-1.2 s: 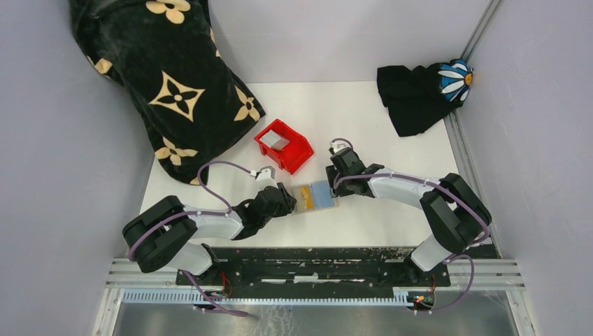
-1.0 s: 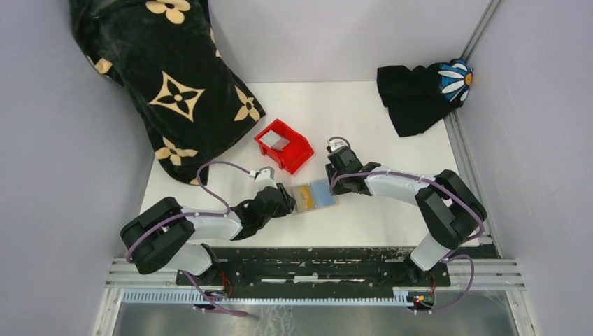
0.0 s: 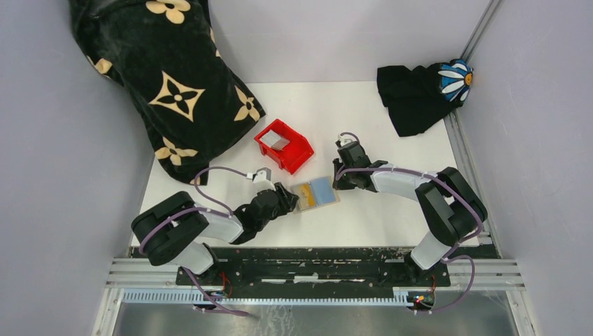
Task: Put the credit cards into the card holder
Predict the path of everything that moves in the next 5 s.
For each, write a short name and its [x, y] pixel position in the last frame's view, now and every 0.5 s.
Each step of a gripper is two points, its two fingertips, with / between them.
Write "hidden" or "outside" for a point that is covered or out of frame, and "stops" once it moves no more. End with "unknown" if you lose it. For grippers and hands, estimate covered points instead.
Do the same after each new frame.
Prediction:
beige card holder: [313, 194] [313, 193] [313, 193] [313, 192] [313, 192] [313, 192] [307, 196] [302, 201] stops
robot's left gripper: [290, 199]/[298, 197] [291, 198]/[298, 196] [283, 204]/[291, 202] [290, 198]/[299, 196] [291, 196]/[300, 194] [301, 186]/[310, 184] [305, 188]/[314, 185] [303, 191]/[311, 189] [299, 196]/[307, 193] stops
robot's right gripper: [334, 185]/[336, 185] [332, 184]/[334, 184] [332, 184]/[334, 184] [332, 185]/[334, 184] [329, 183]/[331, 183] [326, 184]/[328, 184] [316, 188]/[318, 188] [310, 193]/[313, 193] [310, 194]/[314, 193] [315, 198]/[320, 197] [316, 205]/[320, 204]

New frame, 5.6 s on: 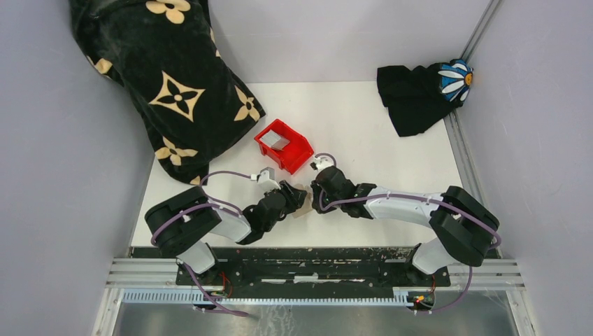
robot's left gripper: [298, 194]/[305, 191] [298, 194]/[305, 191] [292, 193]/[299, 190] [281, 199]/[288, 195] [285, 196]/[292, 192] stops
robot's right gripper: [313, 205]/[314, 205] [304, 206]/[304, 206] [302, 204]/[302, 204] [302, 204]/[302, 204] [302, 204]/[302, 204] [303, 203]/[306, 202] [308, 192]/[315, 188] stops

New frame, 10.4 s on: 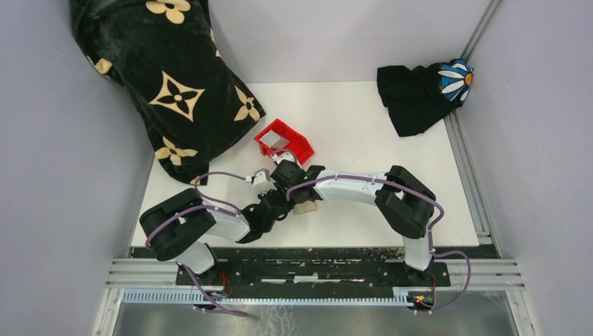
beige card holder: [303, 198] [303, 198] [302, 199] hidden hidden hidden [303, 202] [305, 201] [308, 200] [315, 200] [319, 199]
robot's right gripper: [302, 195]/[303, 194] [301, 193]/[302, 193] [300, 194]/[300, 194] [300, 194]/[301, 194] [300, 195]/[301, 195] [300, 197]/[300, 197] [304, 200]/[304, 200] [305, 198]/[305, 198] [307, 197]/[307, 197] [316, 197]/[316, 197] [315, 193]/[316, 193]

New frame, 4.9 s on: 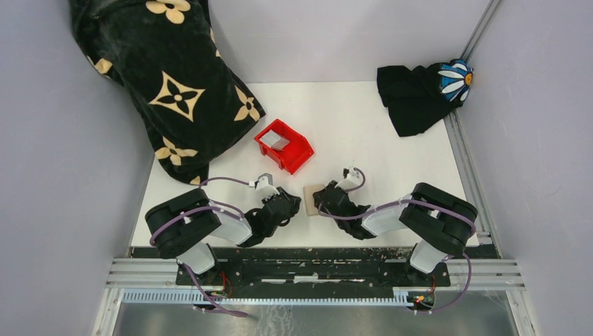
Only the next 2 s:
beige card holder: [317, 200] [326, 198] [331, 199] stops
robot's left gripper: [296, 199]/[299, 198] [296, 199]/[299, 198] [296, 199]/[300, 197] [294, 197]/[299, 195] [287, 167]/[300, 165]
robot's right gripper: [317, 194]/[317, 194] [323, 191]/[326, 191] [328, 193]/[331, 192] [326, 185]/[332, 183] [354, 165]/[373, 163]

